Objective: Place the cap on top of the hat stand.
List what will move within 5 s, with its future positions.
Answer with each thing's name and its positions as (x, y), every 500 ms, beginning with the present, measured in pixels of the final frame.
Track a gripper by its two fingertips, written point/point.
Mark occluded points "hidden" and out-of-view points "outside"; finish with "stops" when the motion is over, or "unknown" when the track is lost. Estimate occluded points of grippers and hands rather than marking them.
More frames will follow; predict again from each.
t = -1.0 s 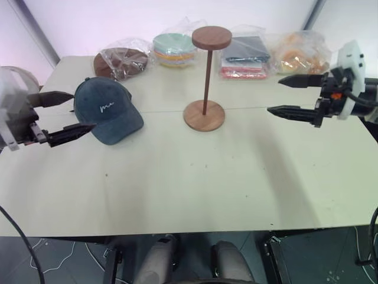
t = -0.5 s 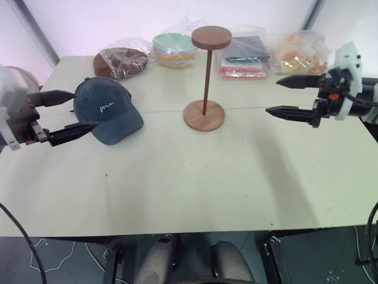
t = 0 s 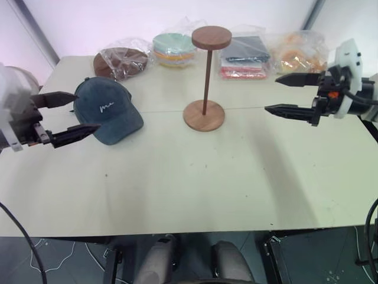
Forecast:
dark blue baseball cap: (108, 110) (108, 110) (108, 110) (108, 110) (108, 110) (108, 110) (108, 108) (108, 104) (108, 102) (108, 100) (110, 79)
left gripper: (79, 97)/(101, 125) (89, 111)/(114, 136) (102, 128)/(125, 149) (110, 138)/(128, 155) (105, 135)/(122, 151) (101, 133)/(118, 148) (100, 131)/(111, 142) (103, 132)/(106, 134) (103, 129)/(106, 130) (103, 126)/(106, 127) (105, 106)/(108, 108)
right gripper: (275, 80)/(264, 108) (270, 83)/(260, 110) (265, 86)/(256, 113) (265, 87)/(256, 113) (265, 87)/(256, 113) (265, 88)/(256, 114) (266, 87)/(257, 113) stops

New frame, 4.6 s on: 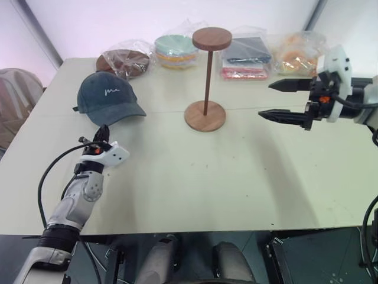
dark blue baseball cap: (109, 99) (110, 74) (112, 50) (129, 5) (159, 2) (191, 4) (208, 17) (207, 39) (211, 55) (208, 69) (208, 71)
left gripper: (104, 124)/(107, 125) (105, 102)/(109, 103) (107, 80)/(111, 81) (115, 28)/(120, 30) (139, 18)/(144, 20) (169, 28)/(174, 30) (190, 47)/(194, 49) (191, 70)/(194, 73) (193, 83)/(199, 90) (180, 87)/(199, 114) (158, 85)/(184, 113)
right gripper: (268, 86)/(258, 113) (268, 84)/(258, 111) (269, 82)/(258, 109) (269, 78)/(258, 106) (279, 55)/(265, 81) (296, 43)/(278, 69) (305, 42)/(286, 67) (305, 42)/(287, 68) (306, 42)/(287, 68) (303, 45)/(285, 71) (298, 49)/(281, 76)

